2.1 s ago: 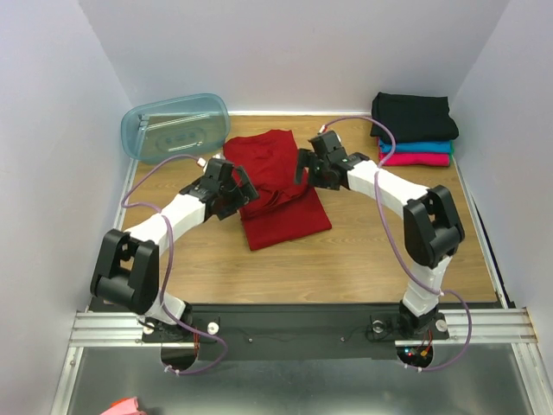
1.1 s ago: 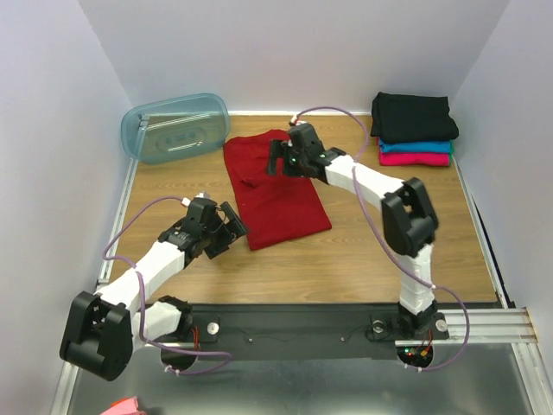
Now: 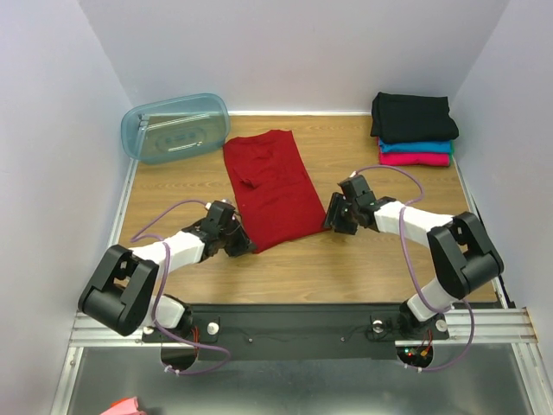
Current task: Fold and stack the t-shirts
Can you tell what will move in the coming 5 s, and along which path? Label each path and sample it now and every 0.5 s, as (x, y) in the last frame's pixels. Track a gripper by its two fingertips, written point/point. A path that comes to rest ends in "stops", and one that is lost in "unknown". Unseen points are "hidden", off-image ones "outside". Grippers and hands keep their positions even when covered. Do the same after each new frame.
red t-shirt: (275, 191) (282, 204) (298, 220) (291, 207) (285, 196) (278, 192) (273, 191) (273, 191) (275, 193) (282, 209) (284, 214)
robot's left gripper: (255, 248)/(256, 247) (270, 266)/(271, 265) (286, 270)/(287, 270) (266, 225)/(267, 224) (245, 203)/(246, 202) (230, 198)/(231, 197) (215, 200)/(235, 184) (231, 190)/(251, 174) (237, 194)/(256, 179) (245, 194)/(267, 182) (214, 179)/(238, 164)
robot's right gripper: (323, 226)/(335, 230) (343, 233)/(343, 233) (365, 230)/(365, 230) (347, 181)/(347, 181) (319, 150)/(319, 150) (296, 145)/(296, 145) (274, 148)/(297, 149) (280, 169)/(303, 170) (281, 185)/(303, 188) (293, 221)/(316, 225) (306, 199)/(332, 204)

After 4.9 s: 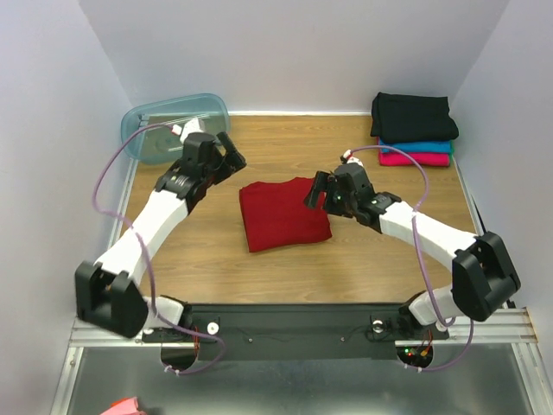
red t-shirt: (284, 214) (284, 214) (286, 214) (284, 208) (328, 169) (363, 134) (388, 106) (401, 103) (408, 112) (411, 116) (412, 116)
robot's left gripper: (218, 174)/(243, 159) (208, 218)/(232, 202) (208, 220)/(232, 204) (206, 222)/(230, 206) (201, 223)/(226, 207) (198, 217)/(223, 200) (196, 219)/(222, 203) (198, 220)/(224, 204) (200, 219)/(226, 203) (201, 214)/(226, 198) (201, 203)/(227, 187)
robot's right gripper: (306, 200)/(331, 206) (305, 203)/(328, 206) (308, 206)/(320, 207) (311, 196)/(314, 196) (350, 148)/(353, 147) (377, 107)/(380, 106) (402, 80)/(405, 79) (419, 75)/(422, 74) (436, 88)/(439, 88) (435, 94)/(465, 96) (412, 133)/(438, 145)

